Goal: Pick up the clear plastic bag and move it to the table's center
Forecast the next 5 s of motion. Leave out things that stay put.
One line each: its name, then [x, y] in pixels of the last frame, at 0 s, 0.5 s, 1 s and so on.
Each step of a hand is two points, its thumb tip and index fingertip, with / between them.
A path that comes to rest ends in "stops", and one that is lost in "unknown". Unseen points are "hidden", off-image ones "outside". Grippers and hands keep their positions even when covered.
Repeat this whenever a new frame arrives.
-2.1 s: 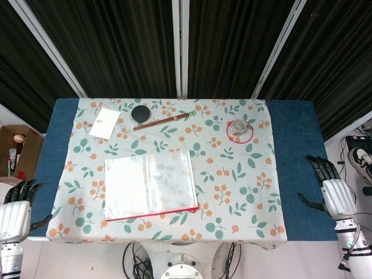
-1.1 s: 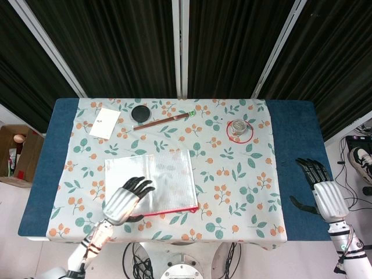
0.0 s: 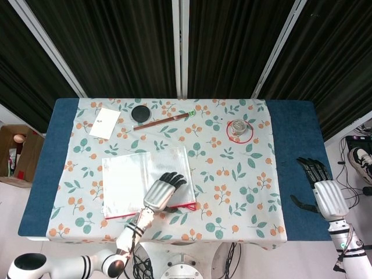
clear plastic bag with red zipper: [147, 181] [135, 173] [135, 173] [135, 173] [135, 173] [135, 173] [135, 172] [132, 171] [127, 170] stops
left robot hand: [177, 209]/[187, 182] [169, 198]/[174, 174] [181, 201]/[186, 189] [184, 201]/[191, 192] [186, 200]/[191, 193] [186, 200]/[191, 192] [182, 196]/[185, 191] [165, 186]/[164, 182] [147, 181]/[145, 178] [139, 179]/[137, 176] [134, 178]/[131, 175]
right robot hand: [291, 195]/[297, 159] [289, 195]/[295, 159] [290, 195]/[296, 159] [292, 196]/[299, 160] [293, 196]/[300, 160] [294, 196]/[300, 160] [289, 193]/[294, 156] [262, 183]/[259, 149] [208, 175]/[194, 156] [169, 173]/[157, 162] [151, 176]/[140, 166]

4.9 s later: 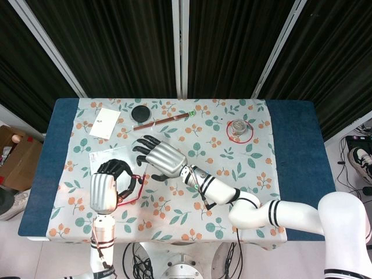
clear plastic bag with red zipper: [125, 169] [124, 169] [125, 168] [127, 164] [133, 159] [137, 154] [149, 150] [165, 150] [178, 154] [184, 163] [196, 180]
left robot hand: [134, 178]/[132, 176] [132, 178]/[130, 175] [130, 177]/[127, 174] [128, 177]/[126, 174] [131, 177]/[128, 175] [131, 180]/[128, 178] [132, 186]/[129, 184] [137, 188]/[134, 186] [136, 188]/[135, 181] [135, 190]/[137, 169] [117, 178]/[113, 144]
right robot hand: [152, 176]/[139, 165] [148, 176]/[140, 170] [146, 173]/[143, 171] [143, 161]/[140, 158] [141, 153]/[138, 150] [142, 146]/[139, 143] [156, 142]/[153, 139] [178, 138]/[175, 135] [198, 135]/[195, 132] [206, 143]/[203, 141] [220, 186]/[214, 183]

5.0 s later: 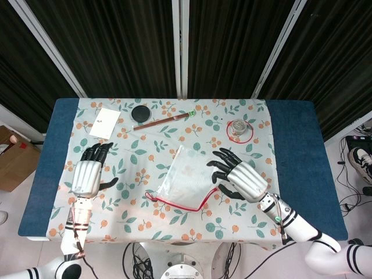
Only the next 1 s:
clear plastic bag with red zipper: [196, 180] [208, 184] [209, 186]
left robot hand: [117, 178]/[113, 144] [92, 173]/[87, 142] [55, 202]/[44, 172]
right robot hand: [220, 186]/[214, 183] [247, 202]/[234, 164] [298, 194]/[303, 159]

